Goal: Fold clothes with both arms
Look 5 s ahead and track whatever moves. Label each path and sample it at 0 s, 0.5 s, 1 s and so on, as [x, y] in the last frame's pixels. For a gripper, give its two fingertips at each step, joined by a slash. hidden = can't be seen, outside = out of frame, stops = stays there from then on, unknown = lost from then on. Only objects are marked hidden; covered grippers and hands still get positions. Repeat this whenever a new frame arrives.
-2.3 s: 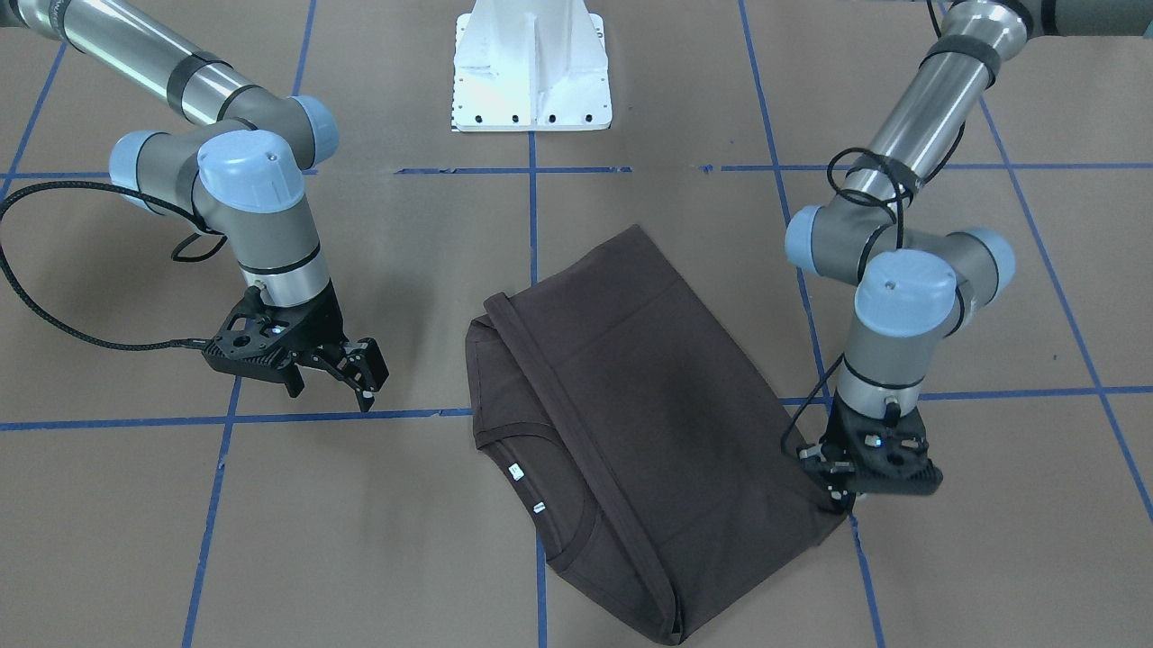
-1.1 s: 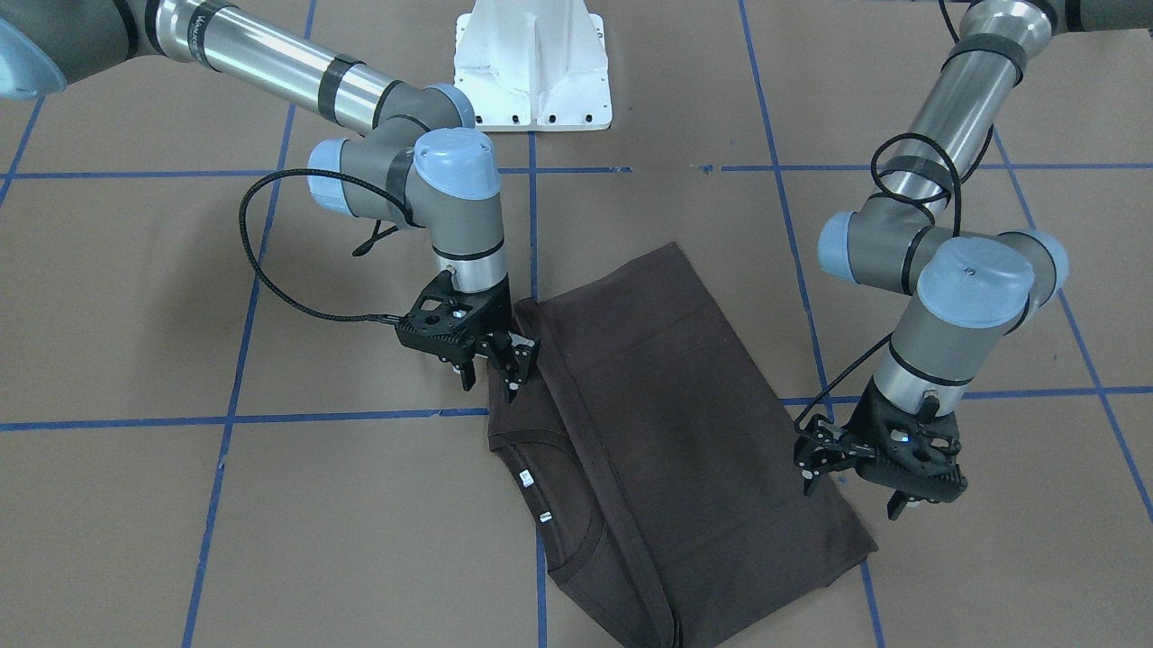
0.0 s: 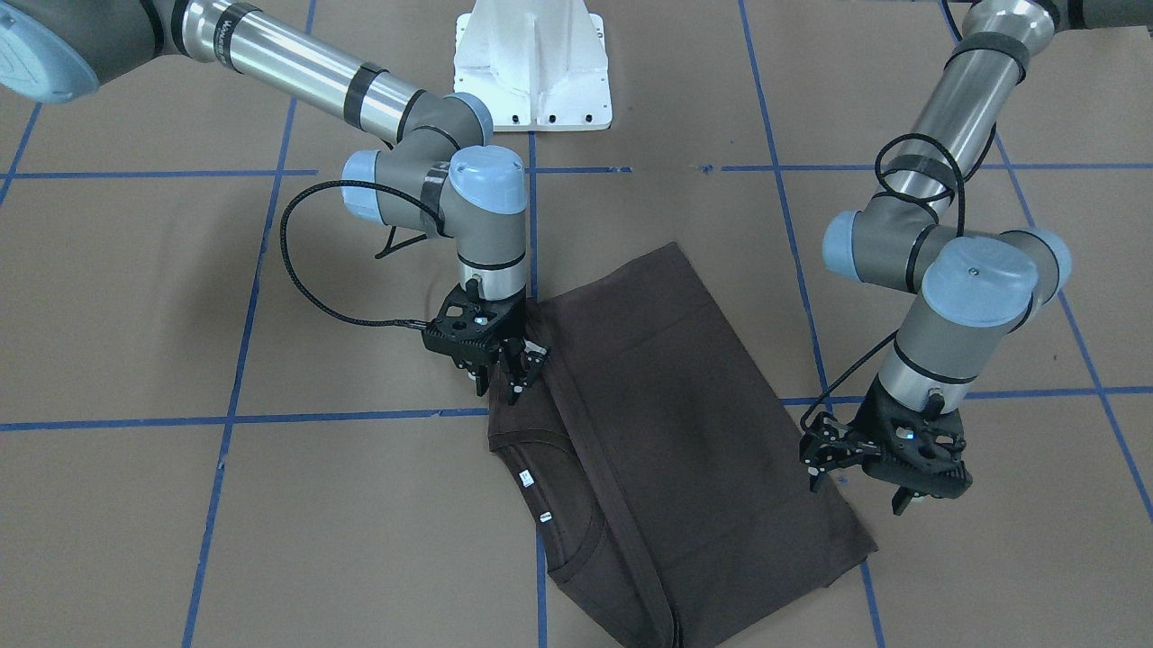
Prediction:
dark brown T-shirt: [663, 454] [663, 454] [658, 448] [626, 422] [546, 360] [527, 343] stops
robot's left gripper: [892, 508]/[816, 487] [894, 507]/[819, 486] [894, 506]/[818, 485] [874, 498]/[800, 478] [852, 487]/[778, 466] [843, 483]/[770, 463] [842, 482]/[769, 462] stops
robot's right gripper: [515, 401]/[486, 393] [510, 399]/[494, 394] [504, 392]/[503, 391] [489, 324]/[488, 324] [430, 251]/[428, 251] [414, 233]/[399, 232] [446, 208]/[388, 210] [467, 182]/[415, 190] [471, 172]/[429, 180] [470, 174]/[443, 180] [462, 179]/[451, 181]

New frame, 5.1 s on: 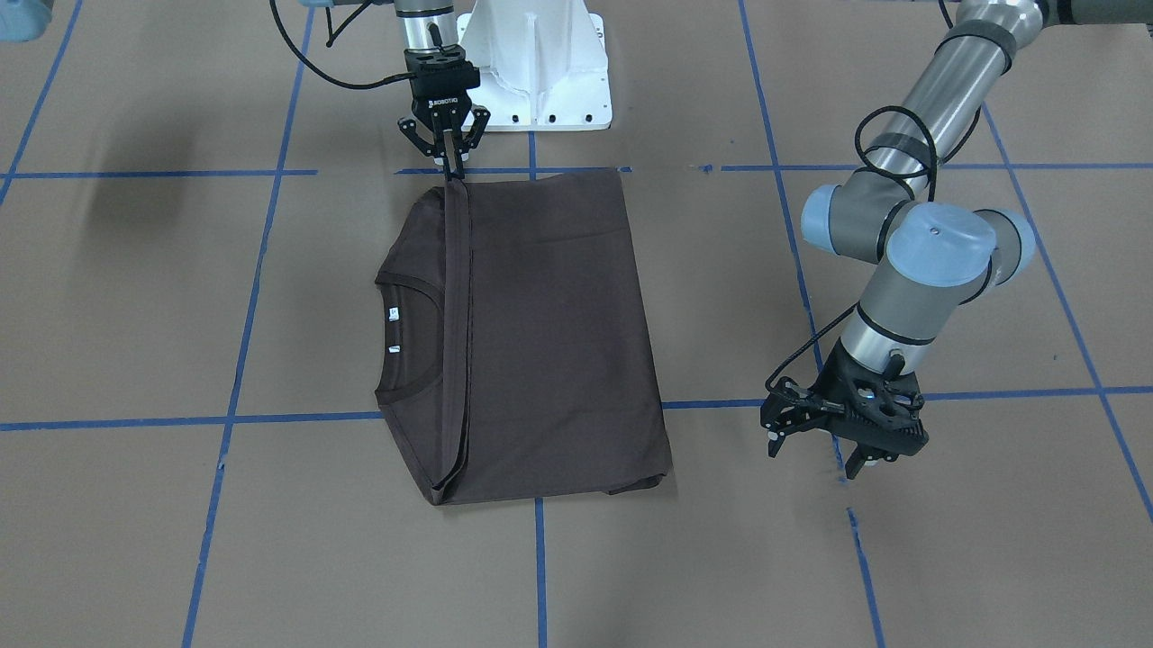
robot's left gripper: [845, 473]/[774, 453] [845, 471]/[774, 451] [842, 470]/[772, 449] [838, 468]/[768, 447] [827, 461]/[757, 439] [747, 356]/[685, 336] [660, 214]/[605, 192] [618, 166]/[578, 161] [599, 160]/[575, 161] stops
robot's right gripper: [462, 179]/[451, 181] [457, 182]/[456, 182] [431, 184]/[430, 184] [413, 179]/[411, 179] [432, 162]/[391, 166] [417, 151]/[359, 163] [393, 170]/[335, 180] stops

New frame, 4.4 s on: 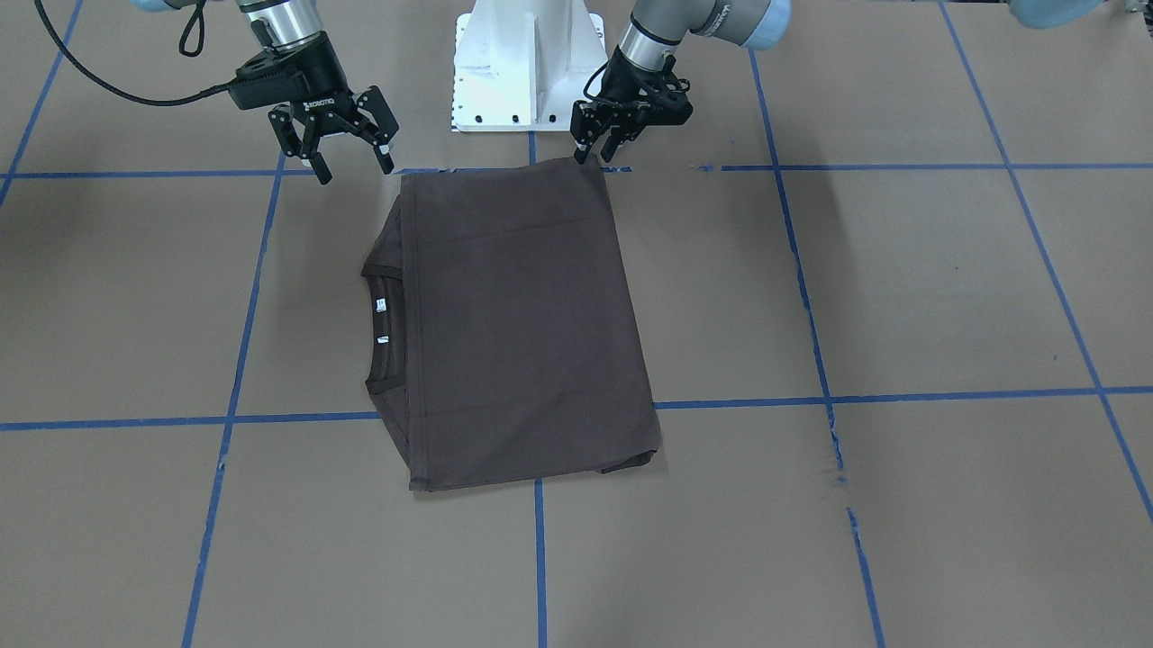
robot's left gripper: [602, 162]/[577, 163] [602, 164]/[578, 166] [598, 165]/[579, 166] [593, 165]/[580, 166] [582, 164]/[582, 164] [564, 156]/[563, 156] stops
robot's right gripper: [389, 174]/[332, 184] [388, 175]/[330, 185] [388, 175]/[330, 185] [387, 175]/[330, 185] [392, 183]/[335, 191] [417, 213]/[363, 208] [421, 222]/[371, 214] [418, 221]/[374, 212] [418, 215]/[382, 208] stops

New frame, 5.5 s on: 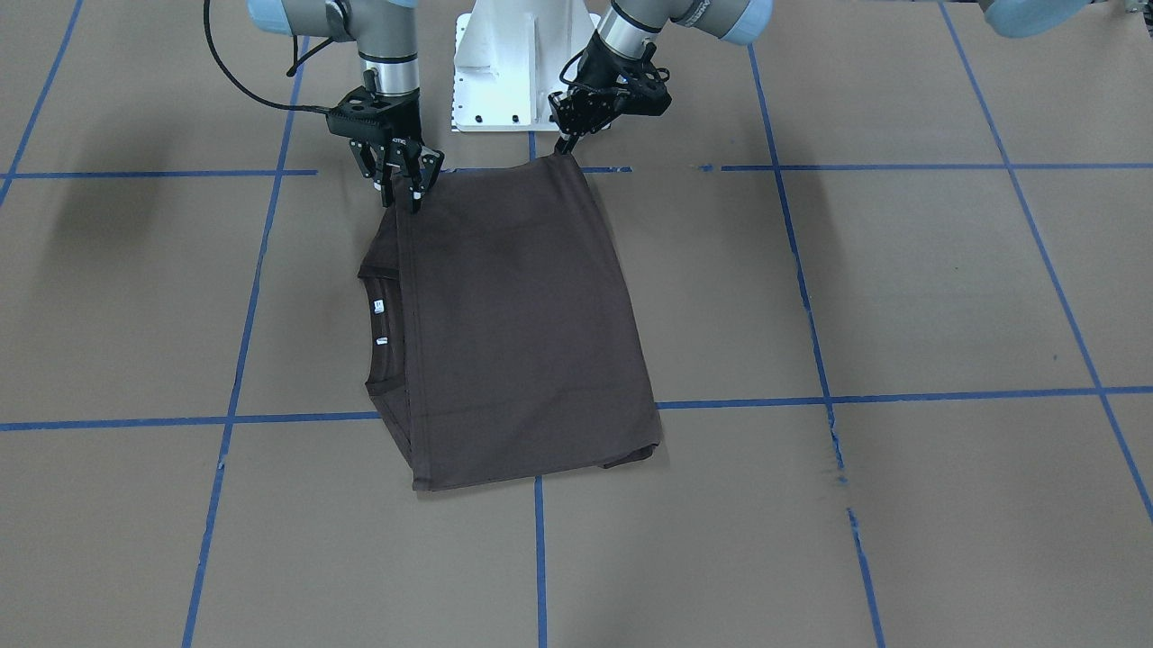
dark brown T-shirt: [506, 328] [506, 328] [507, 309] [508, 288] [515, 229] [523, 238] [526, 267] [529, 297] stops
robot's left gripper: [561, 154]/[560, 154] [560, 153]/[560, 153] [559, 150]/[558, 150] [560, 104]/[559, 104] [594, 32]/[593, 32] [613, 134]/[612, 134] [633, 246]/[632, 246] [657, 330]/[656, 330] [663, 344]/[656, 344] [686, 322]/[624, 319] [689, 322]/[626, 318]
robot's right gripper: [416, 212]/[392, 207] [413, 209]/[399, 206] [408, 206]/[406, 206] [414, 171]/[411, 170] [408, 109]/[405, 108] [429, 171]/[426, 170] [442, 271]/[439, 270] [450, 334]/[447, 333] [451, 346]/[440, 343] [493, 323]/[438, 313] [517, 295]/[455, 293]

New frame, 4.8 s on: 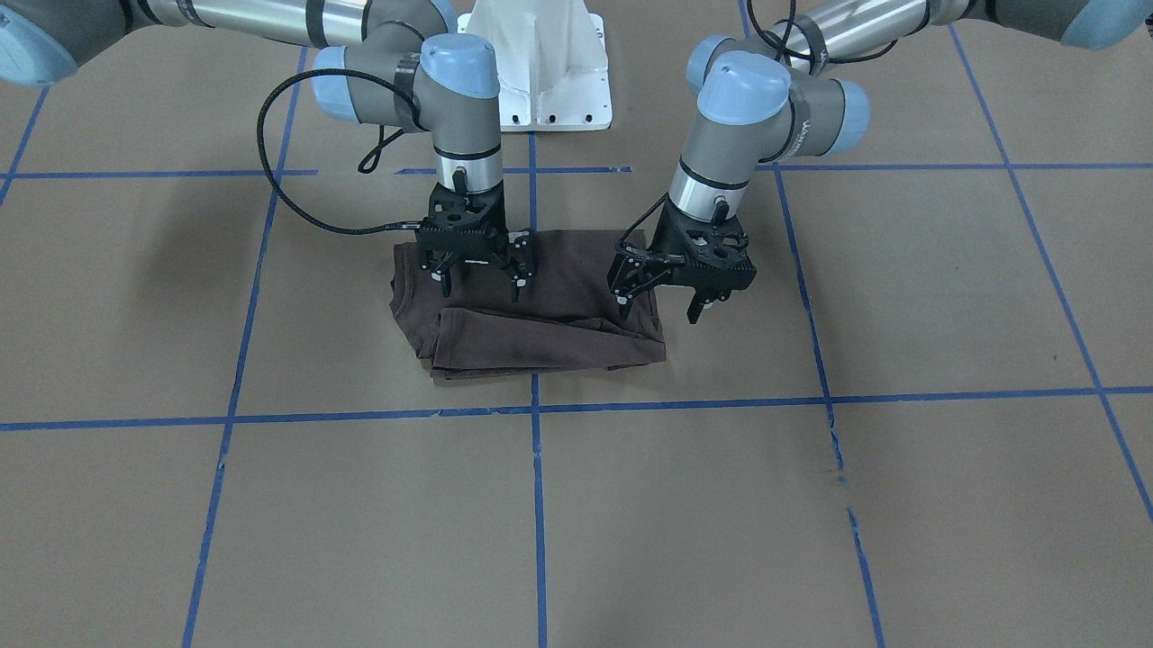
robot's left gripper: [688, 322]/[625, 318] [690, 322]/[627, 318] [695, 317]/[632, 312] [697, 310]/[634, 305] [695, 314]/[633, 310] [679, 346]/[618, 346] [703, 378]/[641, 382] [784, 433]/[717, 437] [802, 436]/[732, 432] [925, 373]/[845, 355] [1135, 290]/[1053, 268]
robot's right gripper: [514, 299]/[452, 295] [512, 302]/[451, 301] [497, 336]/[434, 333] [478, 428]/[411, 419] [445, 493]/[370, 482] [426, 482]/[349, 477] [417, 480]/[340, 475] [413, 480]/[336, 475] [391, 465]/[313, 463] [159, 406]/[67, 418] outside

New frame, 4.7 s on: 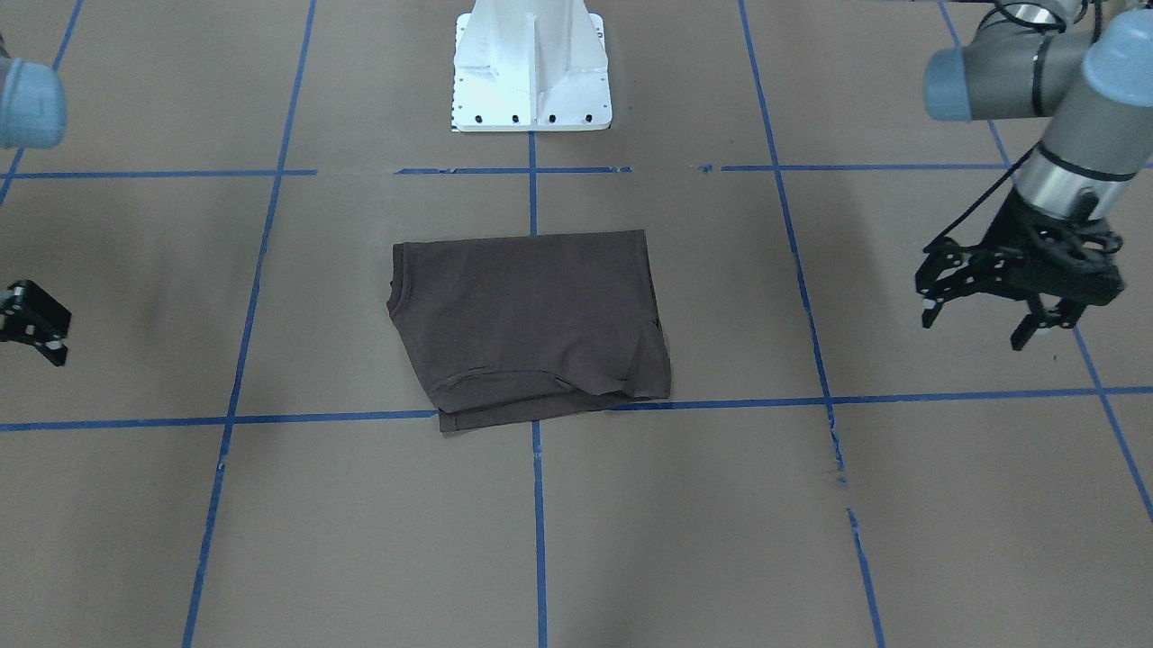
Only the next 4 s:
robot's left gripper: [1000, 348]/[918, 328] outside/[1096, 245] outside/[1150, 211] outside/[1147, 198] outside/[1150, 192] outside/[1151, 184] stops
robot's right gripper: [71, 364]/outside outside outside outside stops

